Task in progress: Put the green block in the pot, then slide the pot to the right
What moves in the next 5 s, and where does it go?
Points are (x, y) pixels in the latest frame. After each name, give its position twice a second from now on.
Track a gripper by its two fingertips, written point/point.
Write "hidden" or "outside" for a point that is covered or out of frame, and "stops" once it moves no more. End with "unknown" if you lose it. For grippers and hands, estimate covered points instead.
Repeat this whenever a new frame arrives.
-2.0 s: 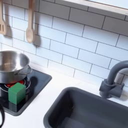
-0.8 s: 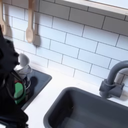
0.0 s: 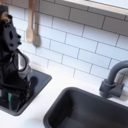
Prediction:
green block: (17, 93) (17, 93) (17, 93) (17, 93) (17, 93) (17, 93) (17, 93) (17, 93) (17, 94) (16, 95) (16, 90)
black robot gripper: (15, 110)/(0, 101) (19, 98)/(0, 90) (18, 92)/(0, 85) (20, 92)/(0, 84) (23, 94)/(1, 86) (27, 100)/(6, 92) (27, 102)/(6, 95) (27, 102)/(7, 96) (23, 103)/(8, 97) (22, 104)/(7, 98) (22, 99)/(7, 93)

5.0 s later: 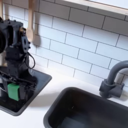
green block: (16, 90) (9, 77) (3, 63) (1, 58) (1, 53) (3, 52) (8, 59) (12, 66) (13, 69) (16, 73) (23, 78)
steel pot: (11, 67) (11, 67) (11, 67) (11, 67) (11, 67) (11, 67) (11, 67) (11, 67) (13, 70) (15, 72) (21, 77)
black robot gripper: (22, 99)/(7, 93) (16, 85)/(4, 80) (9, 71)/(0, 66) (7, 65)/(0, 61) (8, 59)/(0, 56) (10, 59)/(0, 55) (15, 60)/(1, 57) (19, 64)/(2, 59) (22, 70)/(4, 66) (25, 76)/(7, 72) (33, 80)/(14, 77)

